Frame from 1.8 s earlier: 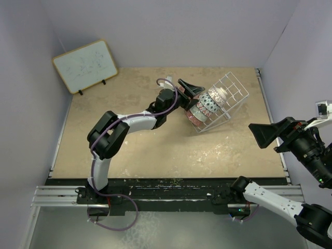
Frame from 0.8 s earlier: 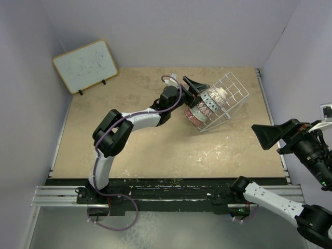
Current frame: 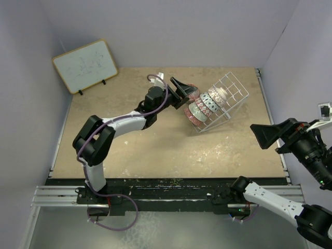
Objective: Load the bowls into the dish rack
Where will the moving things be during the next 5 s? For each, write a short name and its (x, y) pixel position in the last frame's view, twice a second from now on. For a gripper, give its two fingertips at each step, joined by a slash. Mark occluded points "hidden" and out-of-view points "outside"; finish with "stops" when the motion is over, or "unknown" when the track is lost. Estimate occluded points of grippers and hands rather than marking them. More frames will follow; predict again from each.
white bowl with red patterned interior: (189, 93) (189, 93) (189, 93) (189, 93) (189, 93) (188, 94) (179, 99) (167, 106) (163, 115) (161, 117) (160, 117)
robot's left gripper: (188, 97)/(195, 88) (170, 78)/(184, 76) (170, 102)/(182, 101) (174, 94)/(184, 92) (177, 94)/(183, 93) (179, 95)/(180, 94) (170, 98)/(170, 98) (157, 99)/(157, 99) (154, 112)/(156, 112) (146, 109)/(159, 112) (150, 105)/(165, 111)
robot's right gripper: (251, 122)/(270, 122) (244, 116)/(264, 116) (247, 114)/(267, 115) (248, 113)/(269, 115) (249, 113)/(270, 115) (250, 113)/(271, 116) (249, 113)/(270, 115) (247, 113)/(268, 115) (243, 113)/(263, 114) stops

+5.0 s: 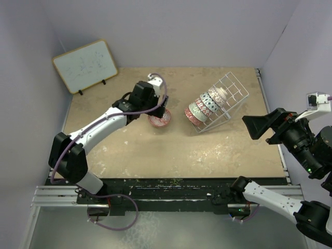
white bowl with red patterned interior: (160, 117) (160, 117) (160, 117) (160, 117) (160, 115) (177, 93) (203, 78) (217, 75) (227, 75) (227, 80) (228, 82)
robot's left gripper: (149, 105)/(164, 111) (163, 118)/(171, 124) (166, 119)/(172, 124) (167, 122)/(169, 123) (168, 120)/(168, 120) (182, 93)/(182, 93) (201, 74)/(201, 74) (218, 72)/(218, 72) (224, 72)/(224, 72) (225, 76)/(225, 76) (225, 78)/(225, 78)
robot's right gripper: (243, 114)/(263, 115) (243, 114)/(263, 115) (245, 113)/(265, 114) (245, 113)/(265, 114) (245, 113)/(265, 114) (246, 113)/(265, 114) (254, 109)/(271, 108) (258, 108)/(275, 107) (259, 110)/(277, 108) (265, 111)/(282, 110) (264, 112)/(282, 111)

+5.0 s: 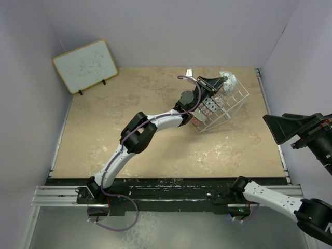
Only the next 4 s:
white bowl with red patterned interior: (228, 82) (229, 85) (227, 87) (225, 89) (223, 91) stops
robot's left gripper: (225, 77)/(225, 77) (225, 80)/(225, 80) (223, 81)/(223, 80) (221, 82)/(221, 82) (219, 85)/(220, 82) (212, 88)/(216, 78) (199, 95)/(204, 84) (163, 92)/(178, 85) (127, 105)/(146, 101)
robot's right gripper: (264, 112)/(282, 111) (266, 112)/(283, 112) (266, 112)/(283, 111) (267, 113)/(284, 113) (266, 115)/(283, 115) (262, 116)/(279, 116) (261, 114)/(278, 114) (243, 111)/(261, 110) (202, 105)/(222, 103)

